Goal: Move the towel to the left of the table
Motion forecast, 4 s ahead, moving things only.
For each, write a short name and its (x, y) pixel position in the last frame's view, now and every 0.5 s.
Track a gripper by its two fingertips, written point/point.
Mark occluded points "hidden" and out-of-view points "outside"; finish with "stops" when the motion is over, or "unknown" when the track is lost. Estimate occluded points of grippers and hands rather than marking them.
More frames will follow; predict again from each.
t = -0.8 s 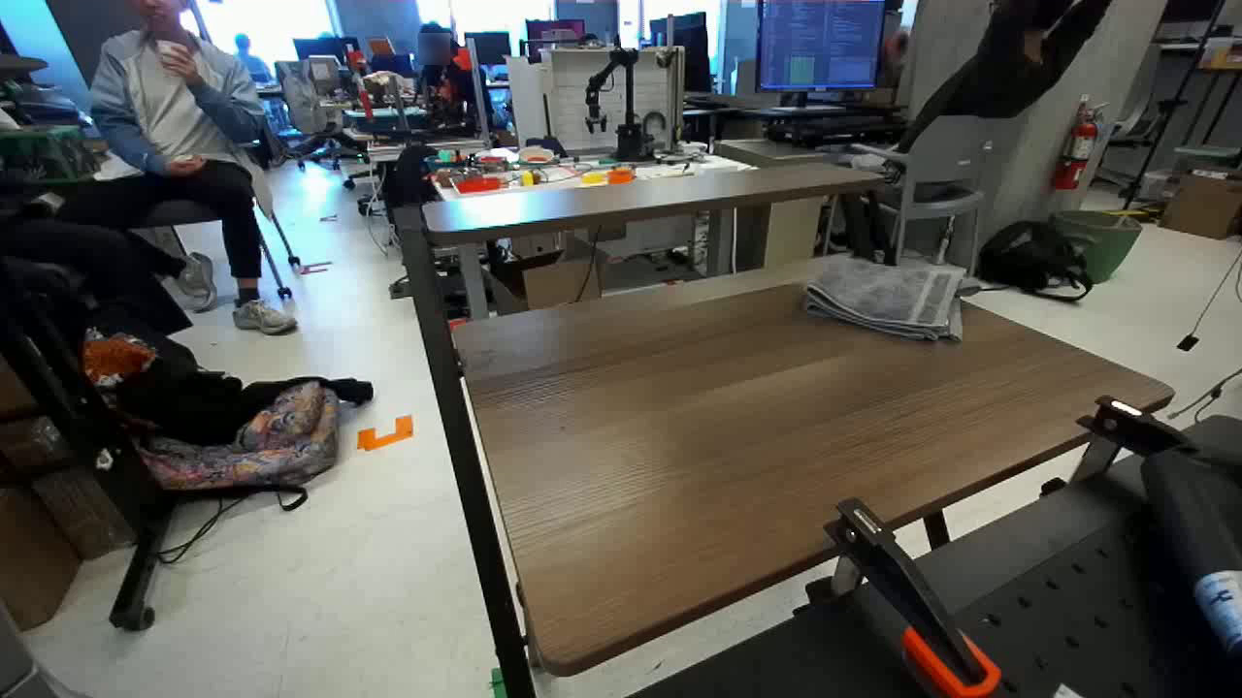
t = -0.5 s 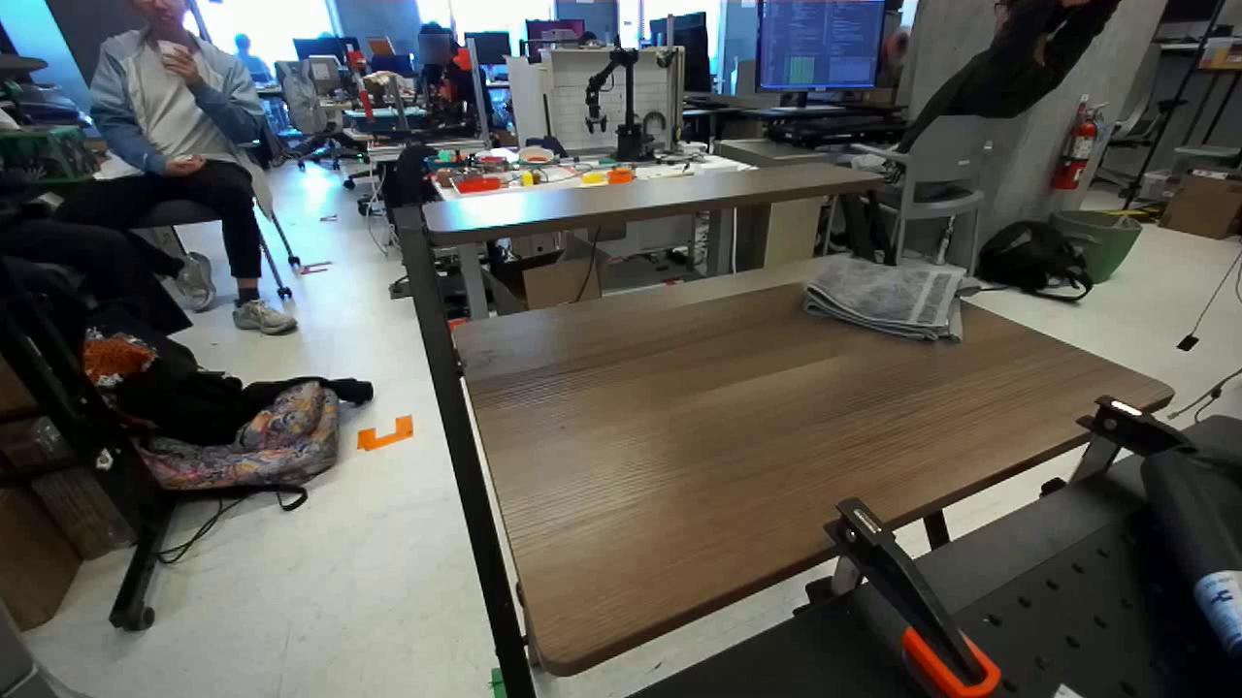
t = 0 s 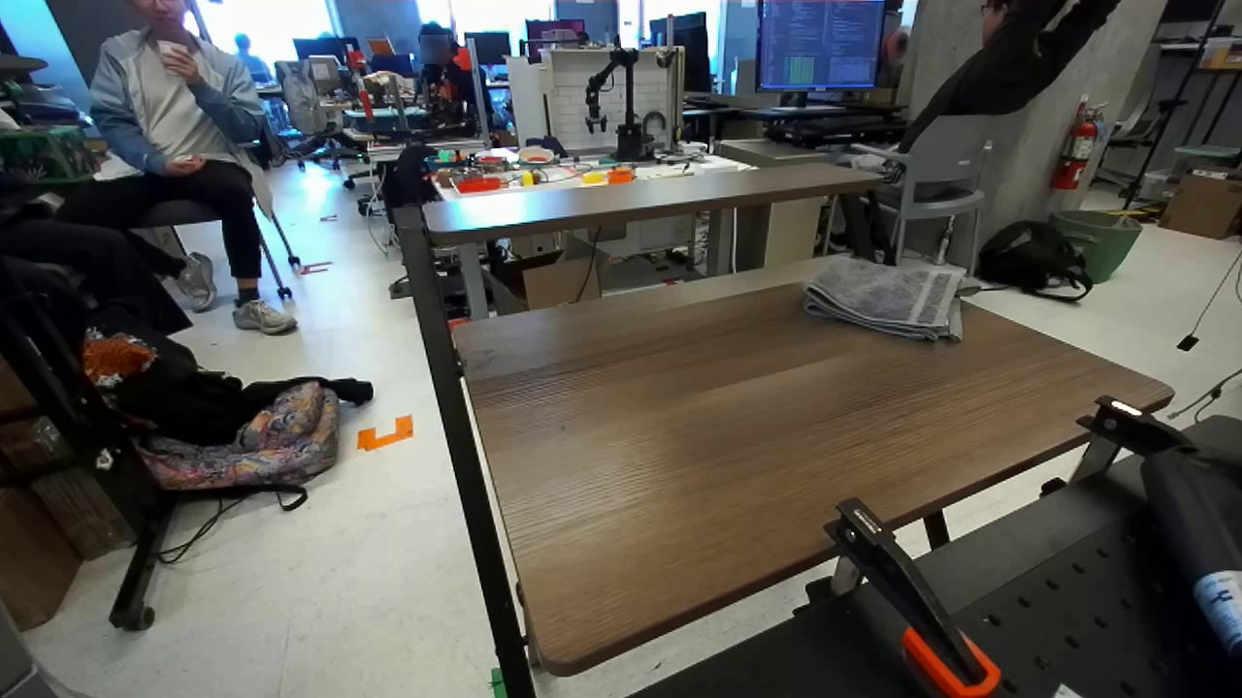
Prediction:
folded gray towel: (887, 299) (887, 299) (887, 299) (887, 299) (887, 299) (883, 304) (877, 310) (851, 324) (784, 348)
gripper: outside (986, 135)/(880, 130) (996, 196)/(904, 195) (994, 230)/(911, 228) (989, 276)/(908, 271) (980, 305)/(899, 299) (964, 328)/(883, 323) (933, 352)/(850, 350) (872, 373)/(786, 375)

